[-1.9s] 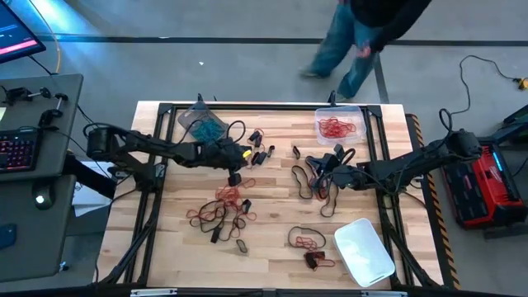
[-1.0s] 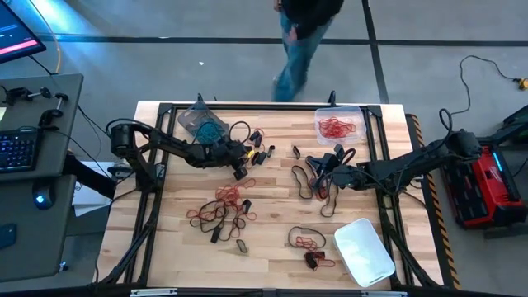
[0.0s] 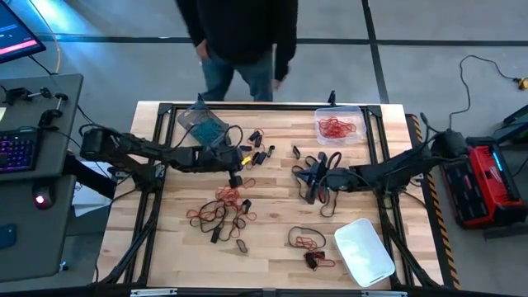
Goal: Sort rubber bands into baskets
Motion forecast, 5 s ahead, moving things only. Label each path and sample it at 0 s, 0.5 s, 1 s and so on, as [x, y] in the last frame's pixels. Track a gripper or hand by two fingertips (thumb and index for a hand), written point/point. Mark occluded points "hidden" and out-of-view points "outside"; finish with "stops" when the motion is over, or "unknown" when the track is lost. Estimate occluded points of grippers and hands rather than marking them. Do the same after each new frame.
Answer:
red rubber band: [250, 163] [256, 174] [260, 180] [262, 179] hidden hidden hidden [337, 128] stops
hand on the left: [208, 57]/[203, 61] [192, 75]/[186, 80] [191, 70]/[186, 77] [186, 55]/[181, 61] [180, 49]/[176, 55] [176, 46]/[173, 53] outside [187, 57]/[182, 65] [185, 52]/[181, 60] [183, 50]/[179, 58] [180, 52]/[176, 59]
hand on the right: [274, 85]/[275, 91] [252, 56]/[257, 62] [225, 36]/[231, 43] [222, 21]/[226, 26] outside outside [202, 38]/[200, 44] outside outside outside outside
robot's left gripper: [248, 162]/[248, 162] [255, 167]/[255, 167] [258, 173]/[258, 173] [258, 177]/[258, 177] [258, 170]/[259, 177] [262, 171]/[263, 179] stops
robot's right gripper: [293, 174]/[293, 174] [274, 178]/[277, 171] [259, 180]/[261, 173] [262, 170]/[262, 170] [277, 159]/[277, 159] [319, 130]/[319, 130] [340, 113]/[340, 113] [344, 111]/[344, 111] [344, 121]/[347, 120] [343, 119]/[349, 116] [329, 150]/[330, 149]

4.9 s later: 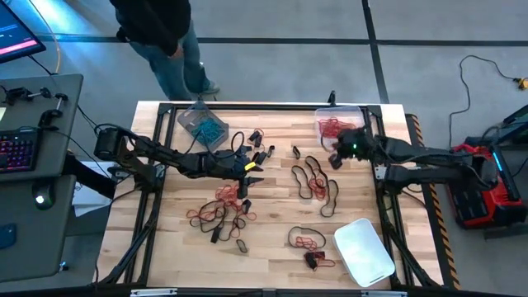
hand on the left: [182, 51]/[177, 59] [175, 54]/[172, 61] [169, 56]/[167, 64] [166, 56]/[163, 64] [166, 50]/[163, 58] [163, 56]/[159, 65] [161, 62]/[157, 71] [167, 69]/[163, 76] [172, 75]/[168, 82] [179, 81]/[175, 86] [193, 83]/[190, 89]
hand on the right: outside outside [175, 15]/[177, 21] [175, 13]/[178, 18] [179, 17]/[182, 22] [180, 18]/[183, 24] [181, 27]/[182, 35] [184, 37]/[186, 44] [188, 46]/[189, 52] [191, 54]/[192, 59] outside
robot's right gripper: [331, 145]/[332, 145] [325, 160]/[326, 160] [314, 189]/[316, 186] [312, 187]/[314, 183] [313, 185]/[313, 185] [312, 185]/[312, 185] [305, 191]/[306, 189] stops

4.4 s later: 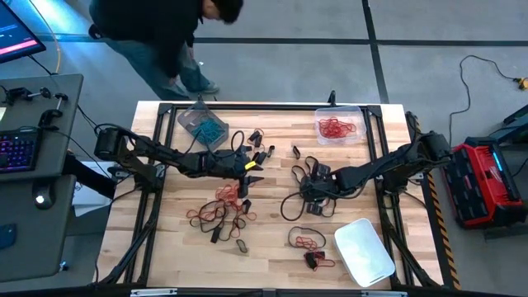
red rubber band: hidden hidden hidden hidden hidden hidden [312, 189] [313, 186] [318, 175] [326, 155] [327, 139]
hand on the left: [177, 80]/[172, 86] [190, 83]/[187, 88] [204, 85]/[201, 91] [209, 86]/[206, 92] [207, 86]/[203, 92] [200, 88]/[196, 93] [197, 89]/[193, 94] [195, 89]/[191, 93] [195, 90]/[191, 94] [199, 94]/[195, 98] [201, 95]/[197, 99]
robot's right gripper: [306, 193]/[307, 187] [305, 191]/[305, 191] [303, 190]/[303, 190] [304, 192]/[306, 187] [306, 190]/[307, 190] [304, 191]/[304, 191] [307, 186]/[307, 186] [312, 174]/[312, 174] [315, 156]/[315, 156] [333, 121]/[333, 121] [349, 104]/[349, 104]

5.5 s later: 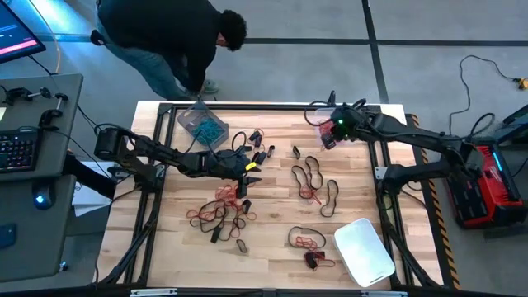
red rubber band: [323, 142] [321, 143] hidden hidden hidden [328, 130] stops
hand on the left: [200, 92]/[196, 97] [194, 94]/[190, 98] [179, 87]/[175, 92] [162, 68]/[158, 73] [156, 53]/[152, 59] [139, 41]/[134, 46] [133, 34]/[128, 39] outside [164, 48]/[160, 54] [151, 68]/[147, 73] [148, 72]/[143, 76]
robot's left gripper: [261, 172]/[261, 179] [260, 172]/[261, 179] [260, 172]/[261, 179] [260, 172]/[261, 179] [260, 172]/[261, 179] [260, 172]/[261, 179] [260, 172]/[261, 179] [259, 170]/[259, 178] [242, 184]/[242, 188] [240, 178]/[241, 185] [243, 179]/[244, 186]
robot's right gripper: [331, 131]/[333, 129] [321, 147]/[329, 143] [319, 146]/[323, 144] [320, 140]/[321, 140] [337, 118]/[337, 118] [342, 118]/[342, 118] [337, 127]/[339, 125] [336, 122]/[337, 121] [320, 141]/[320, 141] [315, 154]/[315, 154] [314, 154]/[314, 154]

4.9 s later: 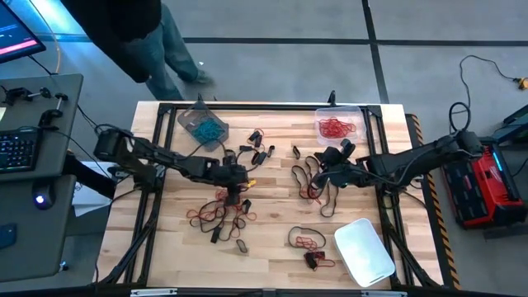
red rubber band: [247, 184] [247, 184] [252, 184] [259, 184] [262, 186] [268, 185] [280, 177] [304, 153] [327, 129] [330, 128] [332, 127]
red rubber band: [229, 192] [229, 192] [230, 192] [236, 193] [241, 195] stops
hand on the left: [151, 78]/[146, 82] [137, 50]/[133, 53] [142, 26]/[138, 31] outside outside outside outside outside outside outside outside
robot's left gripper: [244, 179]/[245, 186] [242, 182]/[242, 187] [247, 180]/[247, 180] [256, 177]/[256, 177] [263, 179]/[263, 179] [267, 182]/[267, 182] [268, 178]/[269, 184] [267, 183]/[267, 192] [268, 183]/[268, 192] [269, 182]/[268, 191] [263, 179]/[263, 187]
robot's right gripper: [314, 154]/[314, 154] [314, 155]/[314, 155] [299, 171]/[300, 170] [273, 184]/[276, 176] [269, 183]/[270, 177] [269, 181]/[269, 180] [283, 168]/[283, 168] [318, 132]/[318, 132] [343, 111]/[343, 111] [341, 117]/[341, 117] [336, 118]/[342, 114]

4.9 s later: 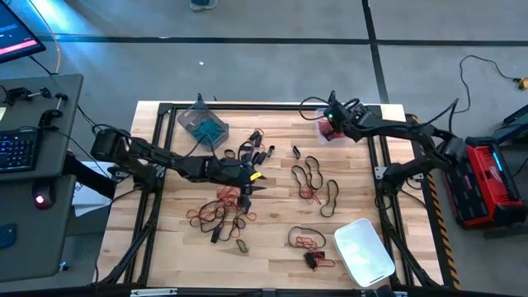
red rubber band: [241, 195] [241, 195] [241, 195] [241, 194] [242, 190] [249, 177] [262, 173] [266, 175] [277, 169] [302, 152] [323, 135]
robot's left gripper: [266, 180]/[266, 188] [244, 179]/[244, 187] [241, 183]/[240, 189] [237, 183]/[236, 189] [238, 185]/[238, 186] [249, 177]/[249, 177] [263, 170]/[263, 170] [265, 172]/[265, 172] [264, 173]/[264, 177] [263, 172]/[263, 180] [261, 173]/[261, 181]
robot's right gripper: [337, 120]/[341, 118] [328, 113]/[328, 112] [313, 123]/[313, 123] [310, 127]/[310, 127] [305, 137]/[305, 137] [292, 164]/[292, 164] [275, 177]/[277, 172] [267, 176]/[268, 172] [275, 168]/[275, 168] [306, 137]/[306, 137] [336, 117]/[336, 117]

